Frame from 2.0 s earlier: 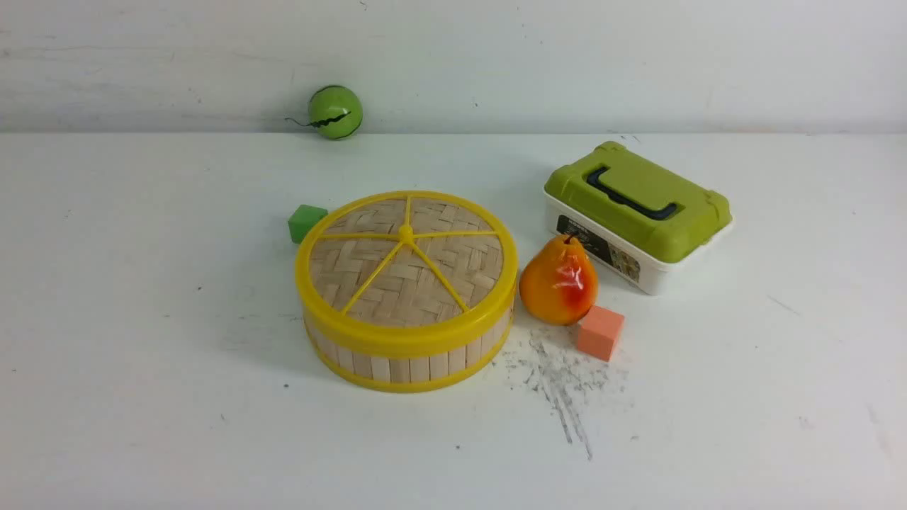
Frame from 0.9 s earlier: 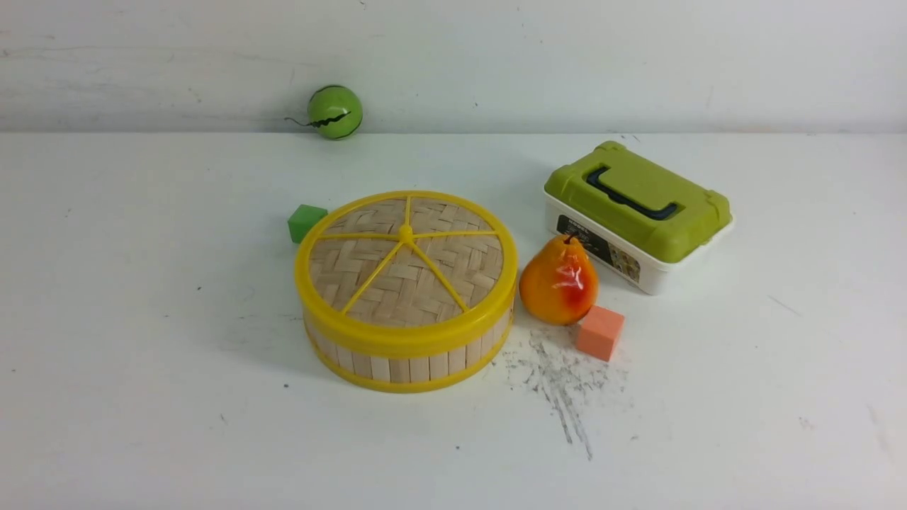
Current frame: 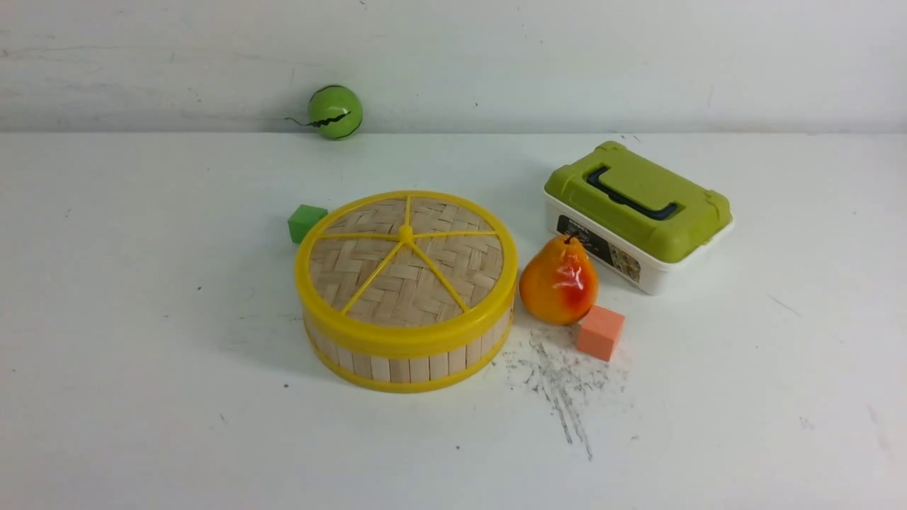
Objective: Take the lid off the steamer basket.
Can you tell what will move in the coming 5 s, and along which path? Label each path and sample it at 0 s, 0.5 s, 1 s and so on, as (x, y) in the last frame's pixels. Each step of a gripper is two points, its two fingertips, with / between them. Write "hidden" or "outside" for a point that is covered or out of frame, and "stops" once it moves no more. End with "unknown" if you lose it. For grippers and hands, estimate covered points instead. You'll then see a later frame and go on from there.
yellow-rimmed woven bamboo lid: (407, 266) (407, 266) (407, 266) (407, 266) (407, 266) (407, 266) (407, 264) (407, 258) (297, 133) (104, 261) (154, 307)
robot's left gripper: outside outside (187, 225)/(187, 225) (344, 182)/(344, 182) (408, 182)/(431, 186) (395, 207)/(431, 215) (401, 224)/(425, 229) (405, 222)/(416, 225) (319, 54)/(333, 56) (91, 243)/(106, 242) (155, 285)/(167, 283)

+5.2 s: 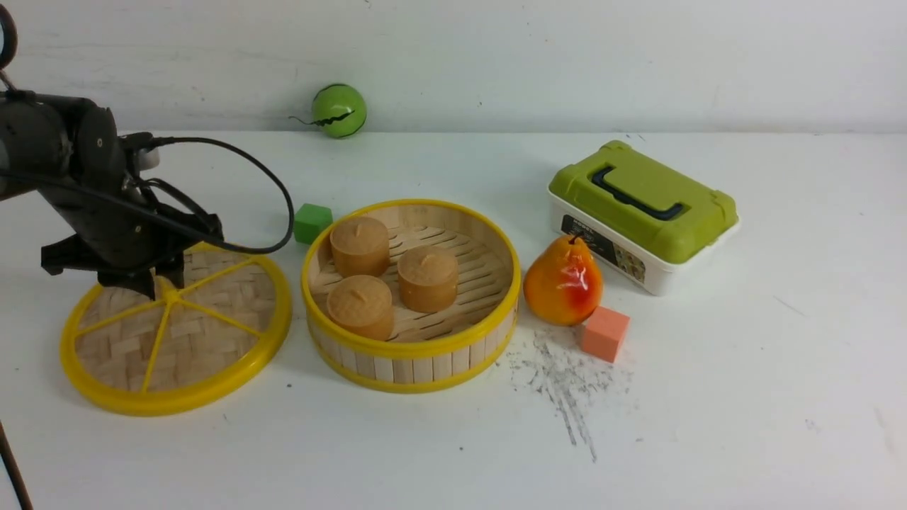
robot's left gripper: (154, 287)/(181, 281) (114, 87)/(125, 85) outside outside outside outside stops

